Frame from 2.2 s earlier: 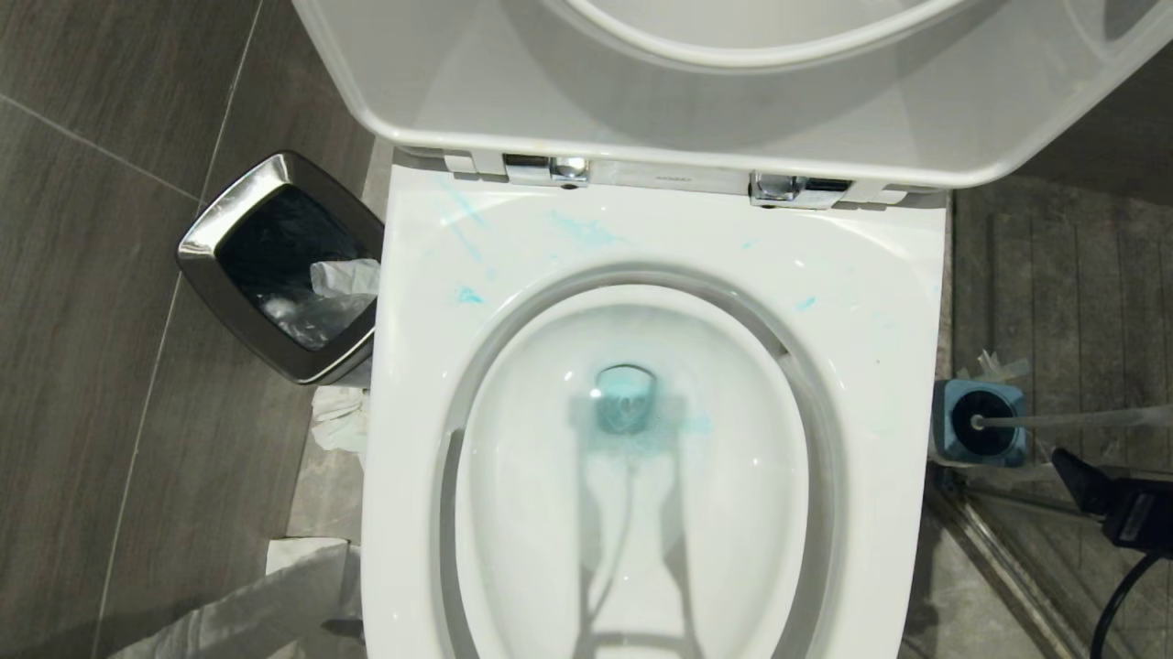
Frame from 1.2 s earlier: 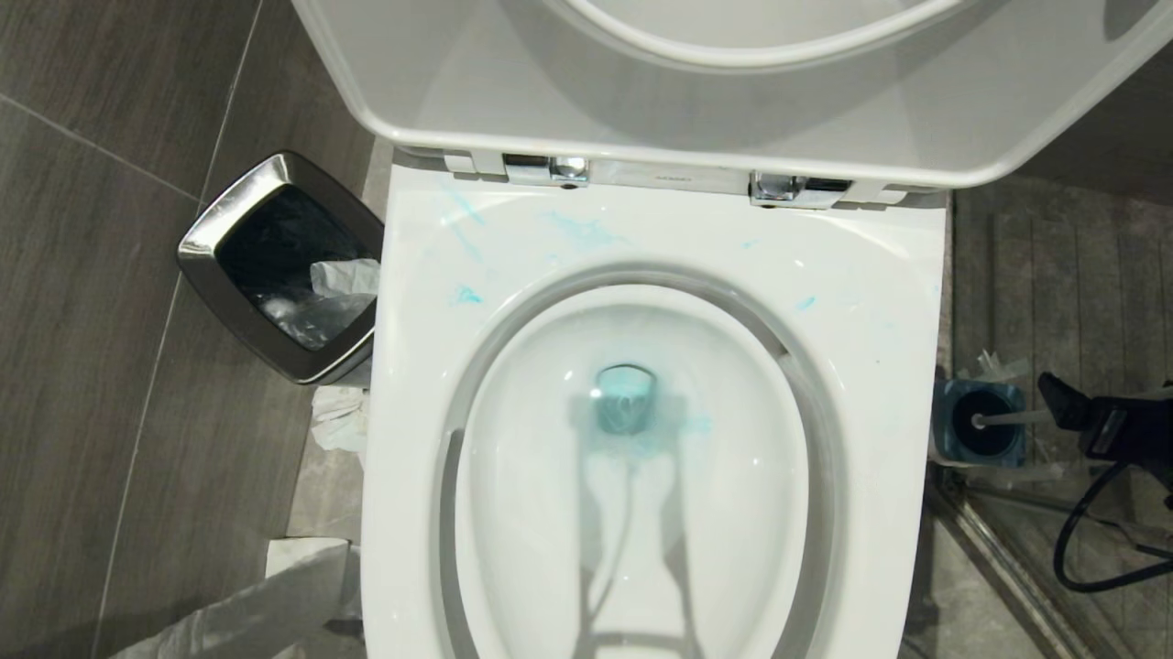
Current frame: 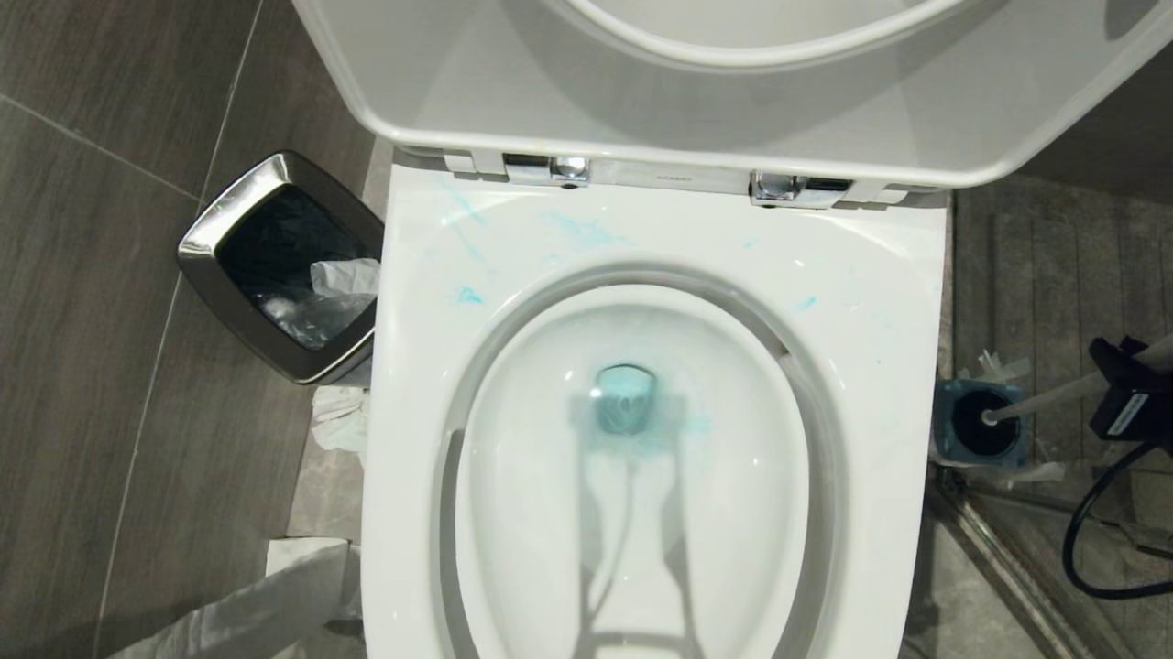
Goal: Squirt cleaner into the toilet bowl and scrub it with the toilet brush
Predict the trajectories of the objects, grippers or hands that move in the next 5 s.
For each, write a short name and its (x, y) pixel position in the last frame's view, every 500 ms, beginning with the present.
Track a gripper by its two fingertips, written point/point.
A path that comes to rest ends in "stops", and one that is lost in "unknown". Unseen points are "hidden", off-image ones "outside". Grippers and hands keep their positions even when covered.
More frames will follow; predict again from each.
toilet brush with white handle and dark bristles: (1067, 390) (1064, 388) (1065, 362) (1067, 327) (1072, 323) (1087, 315) (1107, 301) (1125, 306) (1135, 327) (1136, 340) (1135, 357)
robot's right gripper: (1102, 352)/(1124, 352) (1132, 316)/(1155, 316) (1167, 272)/outside outside outside outside outside outside outside stops

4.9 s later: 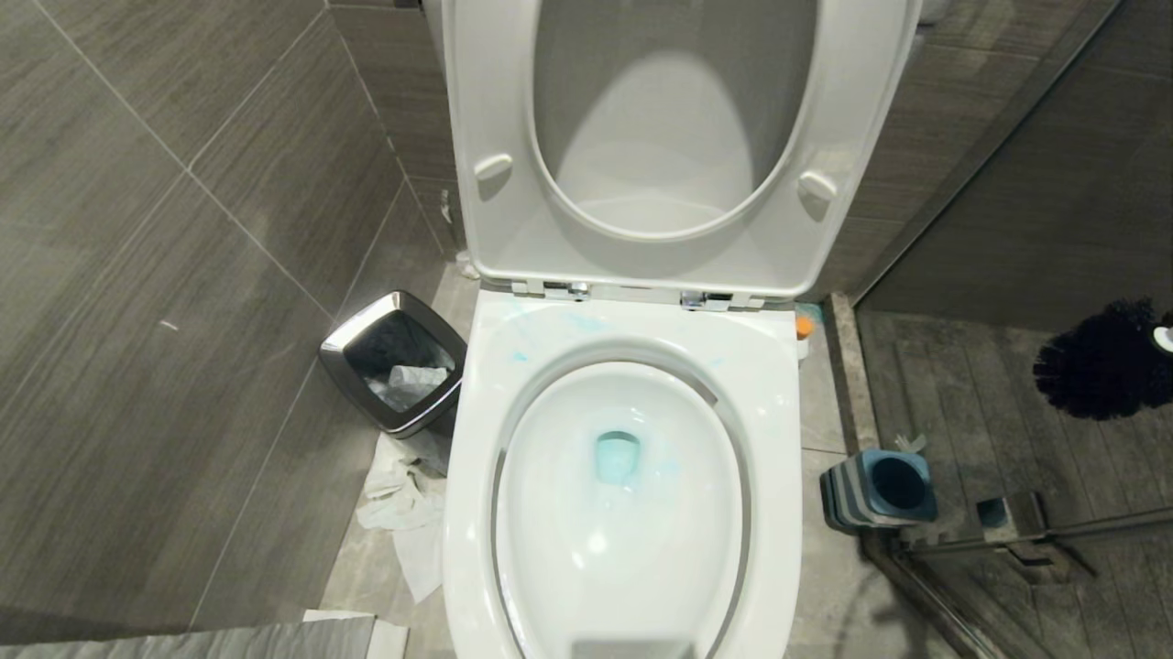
toilet brush with white handle and dark bristles: (1136, 351) (1131, 372) (1108, 380) (1002, 316) (852, 289) (703, 327) (630, 388) (615, 410) (612, 423) (633, 376) (630, 370)
robot's right gripper: outside outside outside (1078, 147)/(1101, 147) (818, 218)/(841, 214) (684, 293)/(704, 288) (618, 346)/(634, 342) (606, 373)/(619, 369) (601, 388)/(612, 385) (620, 335)/(634, 331) (618, 355)/(631, 352)

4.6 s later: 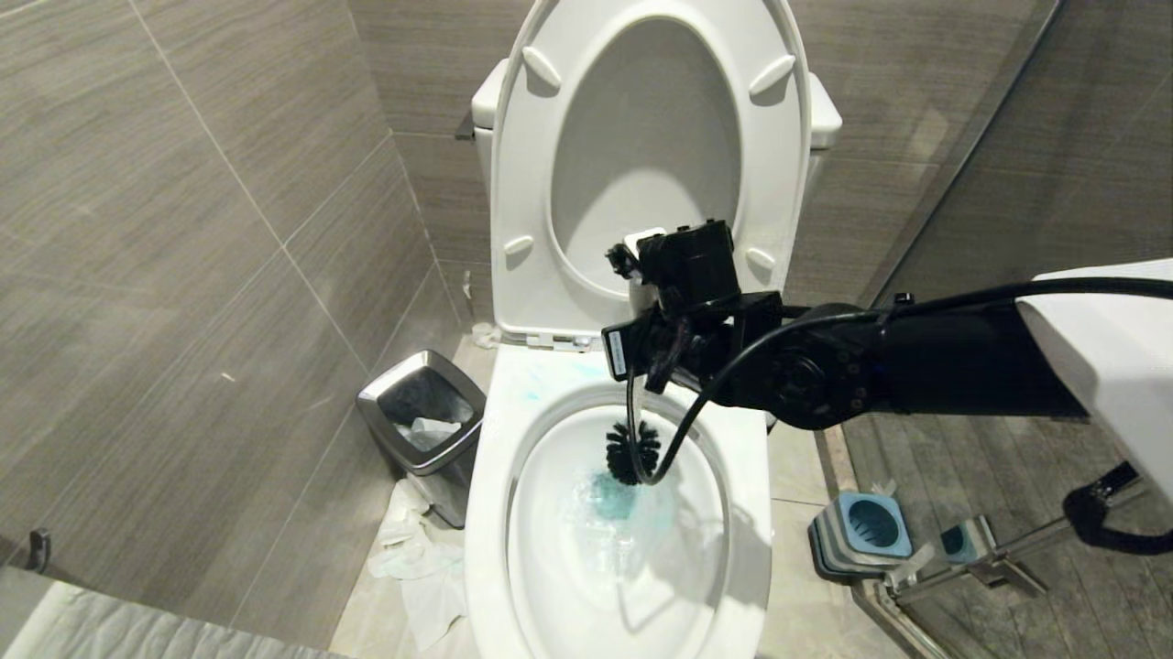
toilet brush with white handle and dark bristles: (638, 364) (627, 371) (617, 378) (625, 349) (608, 402) (614, 401) (616, 399) (617, 399) (600, 431) (591, 425) (583, 413)
robot's right gripper: (625, 331)/(638, 328) (613, 364)/(625, 360) (603, 355)/(615, 352) (616, 313)/(630, 310) (590, 373)/(603, 369) (607, 365)/(621, 361) (632, 351)/(646, 347) (605, 358)/(617, 354) (582, 389)/(595, 385) (645, 407)/(659, 402) (638, 343)/(651, 341)

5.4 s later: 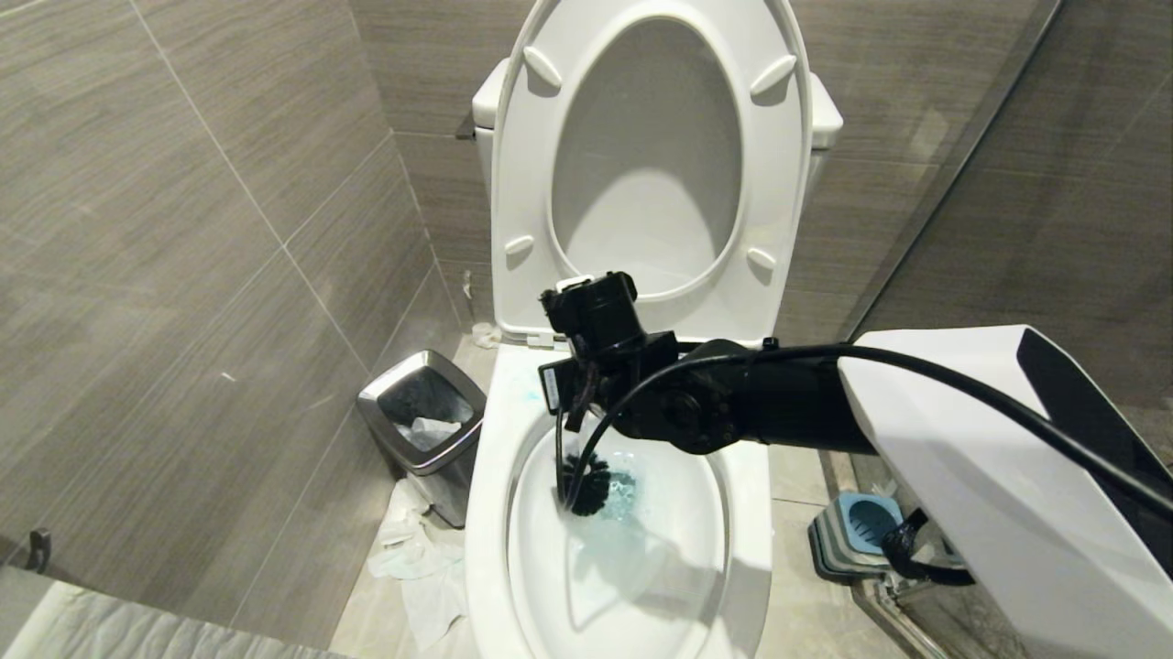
toilet brush with white handle and dark bristles: (577, 403) (595, 462) (657, 432) (644, 375) (627, 382) (615, 384) (609, 402) (607, 425) (623, 434) (599, 450) (572, 422)
robot's right gripper: (569, 367)/(582, 364) (577, 447)/(591, 441) (664, 399)/(678, 394) (636, 344)/(649, 342) (609, 389)/(621, 386) (604, 371)/(616, 368) (604, 364)/(616, 361) (594, 404)/(605, 400) (613, 407)/(626, 402) (583, 425)/(596, 419) (557, 390)/(570, 385)

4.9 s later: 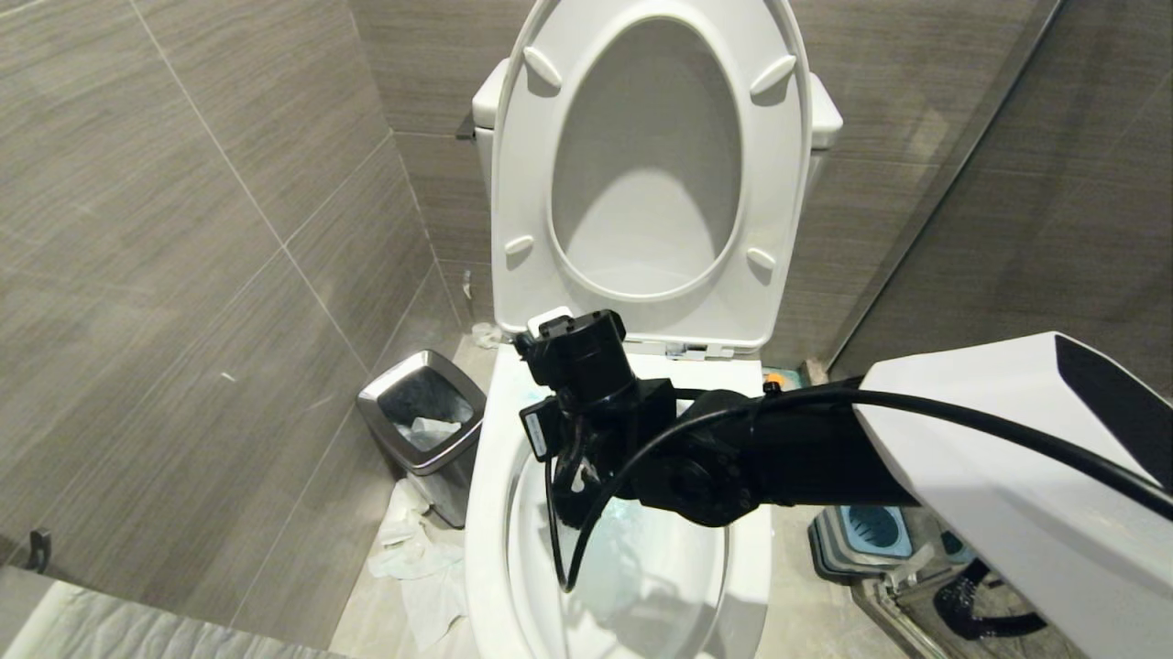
toilet brush with white handle and dark bristles: (566, 427) (609, 398) (651, 465) (595, 442) (557, 417) (630, 394) (669, 441) (625, 411) (608, 394) (614, 389) (619, 390)
robot's right gripper: (554, 398)/(567, 392) (600, 368)/(612, 363) (635, 440)/(648, 433) (542, 458)/(558, 450) (543, 371)/(557, 368) (627, 359)/(640, 357) (651, 416)/(665, 412) (599, 390)/(614, 386) (590, 370)/(604, 366) (597, 395)/(608, 391) (611, 361)/(624, 358)

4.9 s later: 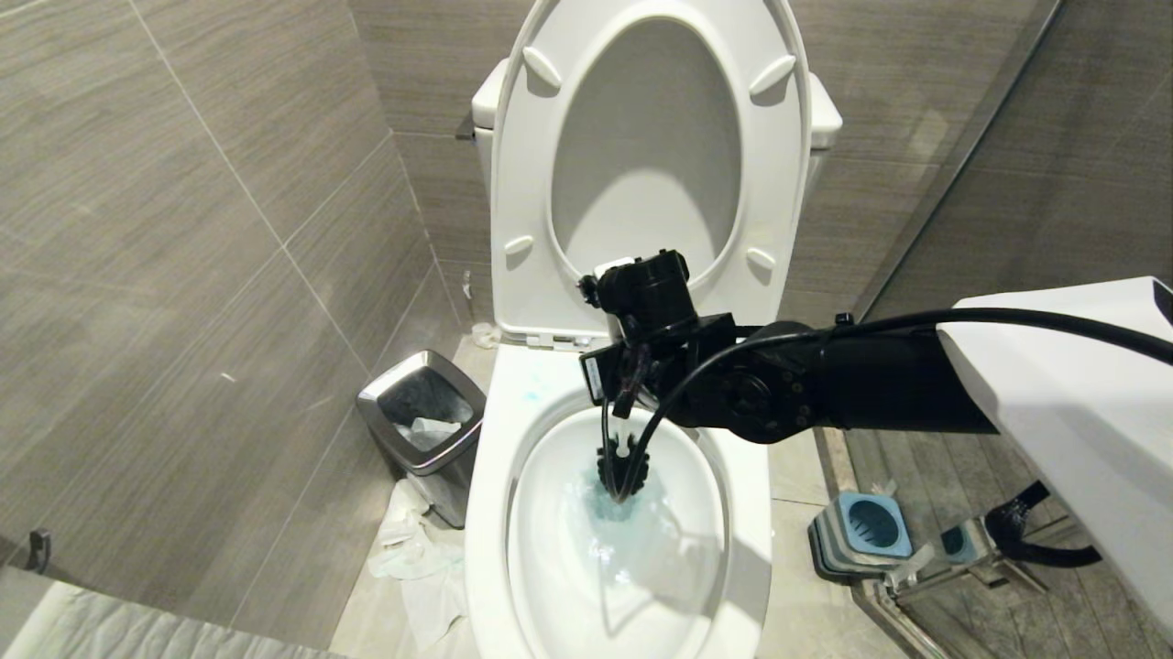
toilet brush with white handle and dark bristles: (619, 384) (625, 399) (646, 353) (699, 303) (766, 286) (877, 292) (988, 299) (1002, 340) (981, 394) (963, 422) (946, 441)
robot's right gripper: (609, 356)/(622, 352) (606, 386)/(617, 382) (637, 321)/(652, 318) (683, 274)/(700, 272) (758, 261)/(776, 258) (893, 225)/(911, 224) (1000, 250)/(1019, 251) (1007, 330)/(1023, 329) (976, 370)/(991, 370) (953, 396)/(967, 396) (936, 413)/(949, 413)

